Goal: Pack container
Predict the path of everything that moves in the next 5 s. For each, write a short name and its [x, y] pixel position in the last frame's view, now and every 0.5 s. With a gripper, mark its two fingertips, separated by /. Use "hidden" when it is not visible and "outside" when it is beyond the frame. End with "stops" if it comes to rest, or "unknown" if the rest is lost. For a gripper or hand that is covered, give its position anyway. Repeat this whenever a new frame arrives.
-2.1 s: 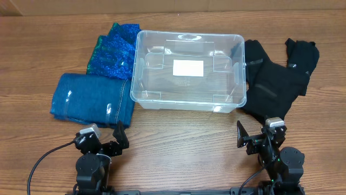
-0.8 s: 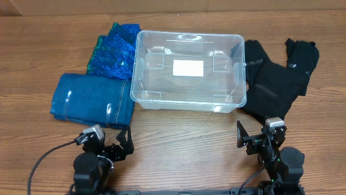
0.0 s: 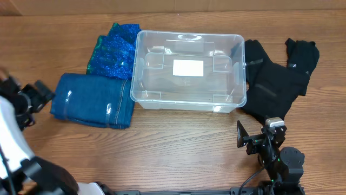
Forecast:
clear plastic bin: [188, 71] [188, 71] [190, 71] [192, 71] [193, 71] [195, 71] stops
folded blue jeans: [93, 100] [94, 100] [106, 77] [119, 54] [177, 38] [210, 64] [204, 75] [200, 76] stops
blue sequin garment: [115, 57] [115, 57] [115, 57] [115, 57] [115, 57] [115, 57] [115, 57] [116, 57] [119, 59] [138, 50] [183, 40]
left gripper: [39, 82]/[53, 96] [48, 87]/[67, 96] [65, 67]/[78, 78] [82, 47]/[89, 61] [150, 26]/[149, 39] [194, 43]/[187, 60] [148, 38]/[145, 57] [93, 37]/[101, 51] [102, 53]/[107, 63] [120, 39]/[123, 49] [175, 21]/[174, 30]

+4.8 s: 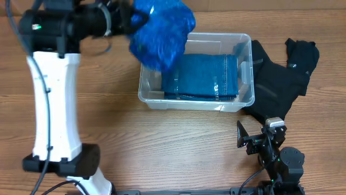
blue sequin garment: [161, 33] [217, 52] [236, 46] [224, 71] [220, 77] [218, 75] stops
left gripper: [145, 14]/[144, 23] [220, 30]/[218, 42] [238, 28]/[235, 40] [232, 49]/[229, 61] [225, 64]/[221, 77] [216, 59]/[212, 75] [179, 29]/[178, 55] [117, 41]/[118, 76] [103, 53]/[105, 88] stops
right gripper: [238, 121]/[268, 118] [238, 121]/[268, 118] [238, 121]/[268, 118] [238, 121]/[268, 118] [238, 121]/[268, 118] [238, 121]/[268, 118] [237, 122]/[265, 118] [228, 127]/[249, 118] [251, 106]/[257, 87] [301, 120]/[292, 99] [282, 112]/[282, 101]

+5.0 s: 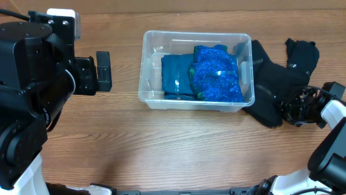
large folded black garment: [274, 92] [258, 73] [225, 56] [177, 63] [166, 67] [169, 72] stops
narrow folded black garment: [300, 66] [300, 66] [300, 66] [300, 66] [300, 66] [300, 66] [300, 66] [300, 66] [298, 66] [287, 58] [256, 47]
right gripper: [282, 112]/[282, 101] [265, 94]/[266, 83] [234, 74]/[236, 63] [183, 67]/[188, 57] [176, 71]/[179, 61] [196, 76]/[208, 48] [264, 56]/[270, 38] [310, 81]/[300, 66] [305, 81]/[303, 69] [292, 72]/[295, 62] [262, 57]/[264, 47]

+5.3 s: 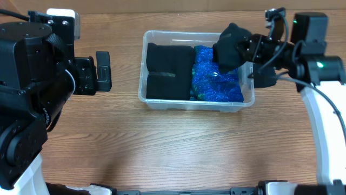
narrow folded black garment: [231, 48] [223, 43] [224, 58] [224, 68] [225, 71] stops
small folded black garment: [256, 64] [256, 64] [256, 64] [256, 64] [256, 64] [256, 64] [256, 64] [256, 64] [256, 65] [234, 53] [212, 42]
right gripper: [238, 52]/[240, 43] [230, 44]/[232, 36] [234, 60]/[237, 49] [241, 73]/[250, 53] [223, 79]/[223, 65] [238, 53]/[241, 36] [305, 73]/[288, 52] [267, 67]/[264, 55] [268, 72]/[268, 63] [245, 60]/[246, 50] [223, 49]/[225, 38]

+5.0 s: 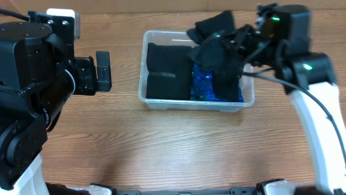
small folded black garment: [212, 42] [203, 72] [202, 73] stops
left gripper: [103, 53]/[105, 88] [103, 53]/[105, 88] [103, 53]/[105, 88] [103, 53]/[105, 88] [103, 53]/[105, 88] [103, 53]/[105, 88] [103, 53]/[105, 88] [103, 53]/[105, 88] [103, 53]/[105, 88] [29, 50]/[97, 54] [66, 99]/[120, 100]
right gripper: [223, 49]/[225, 38] [214, 71]/[212, 60] [210, 65]/[213, 49] [208, 76]/[205, 59] [260, 84]/[272, 55] [303, 101]/[329, 76] [274, 109]/[302, 122] [264, 114]/[290, 124] [259, 116]/[285, 125] stops

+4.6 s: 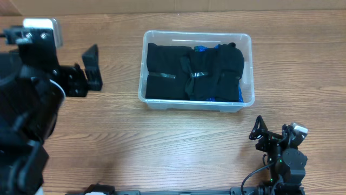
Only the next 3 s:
left gripper: [11, 49]/[95, 45] [80, 112]/[126, 114] [91, 117]/[130, 120] [102, 121]/[134, 126] stops

